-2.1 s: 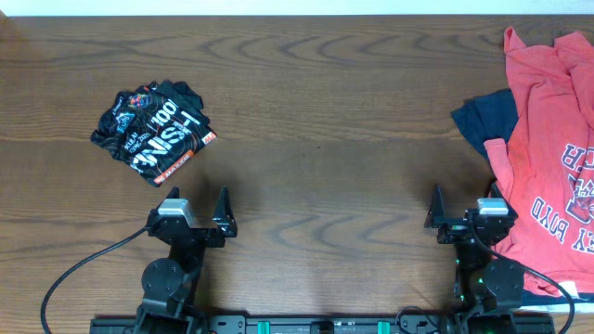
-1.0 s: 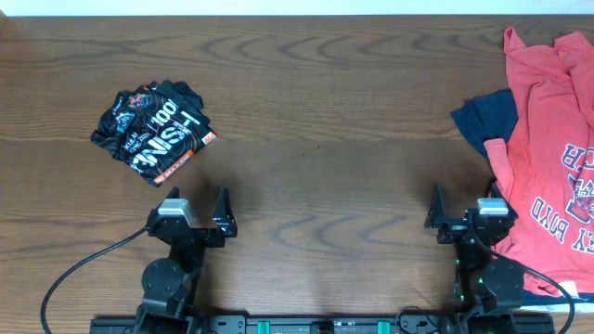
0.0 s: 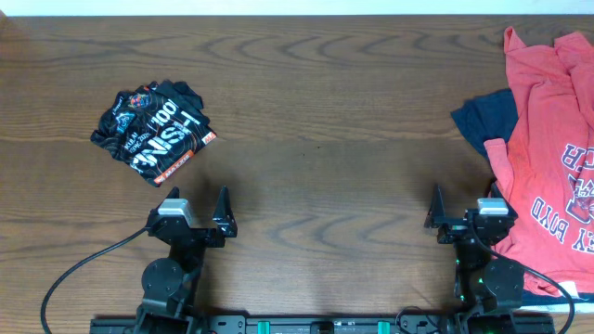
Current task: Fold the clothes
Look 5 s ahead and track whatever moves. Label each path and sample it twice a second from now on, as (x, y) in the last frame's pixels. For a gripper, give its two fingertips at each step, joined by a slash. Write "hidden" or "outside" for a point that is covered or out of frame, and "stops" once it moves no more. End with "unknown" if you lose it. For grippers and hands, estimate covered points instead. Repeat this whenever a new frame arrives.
red soccer T-shirt: (553, 165) (553, 165) (553, 165) (553, 165) (551, 163) (551, 162) (547, 158) (533, 142) (479, 138) (443, 145) (438, 147)
robot's left gripper: (179, 189)/(224, 189) (179, 190)/(225, 190) (173, 194)/(221, 192) (179, 187)/(227, 185) (182, 188)/(229, 186) (182, 188)/(229, 186) (182, 188)/(229, 186) (182, 188)/(229, 186) (182, 187)/(229, 185) (190, 182)/(237, 179) (248, 186)/(285, 174)
robot's right gripper: (437, 185)/(490, 185) (433, 186)/(485, 185) (442, 186)/(495, 188) (451, 165)/(501, 170) (498, 190)/(510, 193) (514, 175)/(514, 175) (512, 174)/(512, 174) (425, 115)/(425, 115) (306, 128)/(307, 128) (326, 136)/(369, 119) (423, 145)/(473, 147)

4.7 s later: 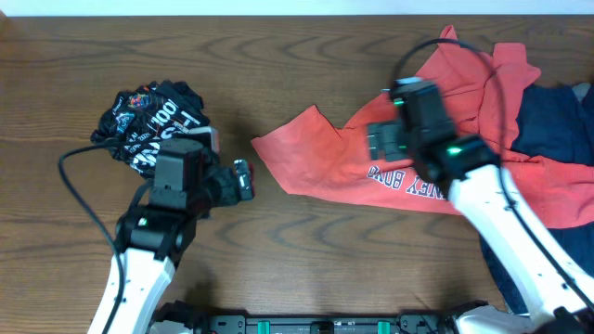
red soccer T-shirt: (438, 147) (438, 147) (438, 147) (404, 137) (304, 128) (303, 128) (297, 131) (287, 135) (287, 135) (286, 141) (283, 143)
robot's left gripper: (211, 173)/(254, 168) (272, 203)/(307, 187) (312, 184)/(318, 181) (229, 106)/(231, 105) (231, 172)/(263, 151) (285, 201)/(323, 188) (272, 211)/(273, 210) (194, 203)/(228, 180) (232, 222)/(265, 210) (241, 253)/(242, 253) (183, 239)/(184, 239)
robot's right gripper: (380, 134)/(429, 128) (438, 148)/(489, 154) (445, 152)/(496, 160) (455, 155)/(505, 165) (450, 157)/(501, 167) (450, 161)/(500, 171) (450, 161)/(500, 171) (450, 161)/(500, 171) (450, 162)/(500, 172) (446, 164)/(496, 174) (423, 163)/(464, 171)

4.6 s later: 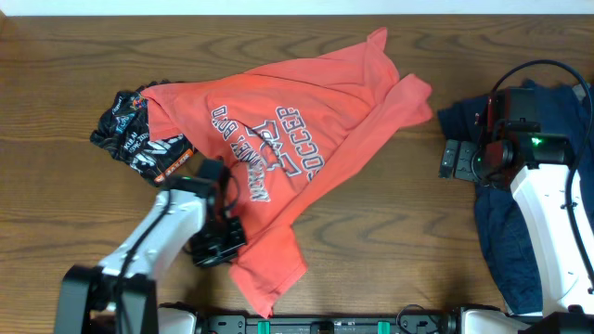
red soccer T-shirt: (286, 143) (282, 144) (278, 144) (277, 144) (278, 143) (282, 142) (311, 153) (339, 164) (349, 161) (379, 85) (441, 96)
robot's left gripper: (232, 263)/(233, 262) (180, 242)/(181, 241) (182, 242)/(183, 241) (182, 240)/(183, 239) (182, 240)/(183, 239) (189, 215)/(190, 215) (145, 126)/(146, 125) (122, 118)/(123, 118) (173, 81)/(174, 81) outside (171, 60)/(172, 60)
robot's right gripper: (446, 165)/(495, 175) (410, 158)/(447, 164) (377, 115)/(407, 124) (375, 120)/(404, 132) (394, 130)/(394, 130) (428, 117)/(428, 117) (517, 96)/(517, 96) outside (529, 72)/(529, 72) outside (559, 63)/(559, 63)

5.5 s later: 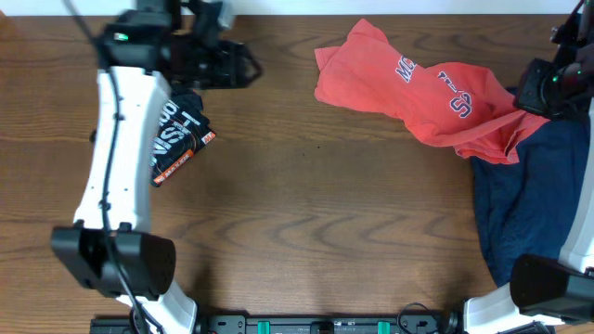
red soccer T-shirt: (429, 96) (429, 96) (429, 96) (415, 102) (362, 102) (332, 131) (324, 121) (331, 86) (348, 9) (336, 108) (330, 146)
robot's left gripper: (239, 73)/(263, 73) (285, 72)/(317, 79) (314, 80)/(338, 88) (313, 99)/(314, 99) (223, 50)/(224, 50) (139, 82)/(141, 82) (138, 58)/(140, 58) outside outside (196, 152)/(197, 151) (200, 236)/(201, 235)
robot's right gripper: (528, 101)/(528, 101) (525, 102)/(525, 102) (524, 104)/(524, 104) (528, 98)/(528, 98) (527, 102)/(527, 102) (570, 87)/(570, 87) (566, 64)/(566, 64) outside outside (492, 140)/(492, 140) (476, 216)/(476, 216)

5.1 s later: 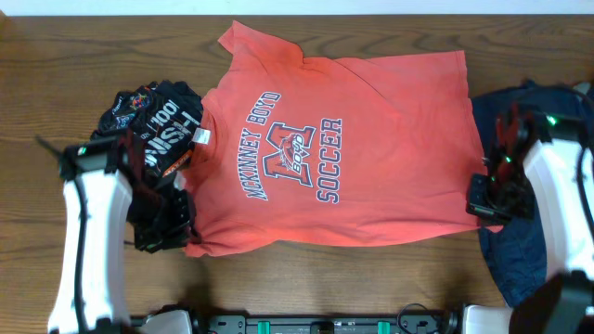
red soccer T-shirt: (329, 150) (325, 156) (329, 137) stops
robot's left gripper: (197, 241)/(198, 241) (186, 234)/(187, 233) (188, 173)/(189, 172) (194, 164)/(206, 155) (197, 163)/(223, 147) (200, 179)/(231, 168) (213, 172)/(229, 166) (226, 126)/(247, 115) (226, 176)/(250, 161) (250, 169)/(251, 168) (256, 90)/(279, 85)
robot's right gripper: (481, 224)/(481, 224) (491, 213)/(491, 213) (484, 180)/(484, 180) (463, 142)/(479, 148) (472, 145)/(484, 150) (470, 162)/(480, 165) stops

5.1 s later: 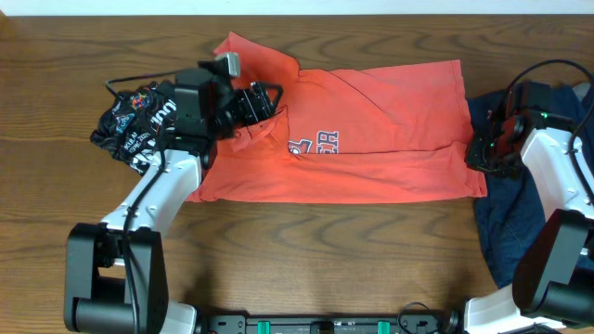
red soccer T-shirt: (329, 134) (329, 134) (329, 134) (329, 134) (329, 134) (329, 134) (329, 134) (329, 134) (329, 134) (329, 134) (310, 144)
black printed shirt: (154, 131) (154, 131) (154, 131) (149, 130) (137, 130) (131, 133) (129, 133) (107, 132) stops
robot's left gripper: (258, 100)/(281, 93) (209, 165)/(238, 156) (171, 134)/(196, 125) (164, 155)/(186, 143) (115, 158)/(135, 142) (146, 117)/(168, 107) (166, 126)/(187, 117) (142, 130)/(165, 117) (176, 180)/(199, 164) (180, 196)/(189, 190) (161, 212)/(161, 211)
robot's right gripper: (470, 163)/(480, 166) (469, 167)/(479, 171) (469, 167)/(479, 171) (469, 167)/(479, 171) (469, 167)/(479, 171) (469, 167)/(479, 171) (468, 169)/(479, 173) (467, 169)/(480, 173) (466, 170)/(481, 175) (466, 171)/(481, 176) (469, 191)/(475, 194)

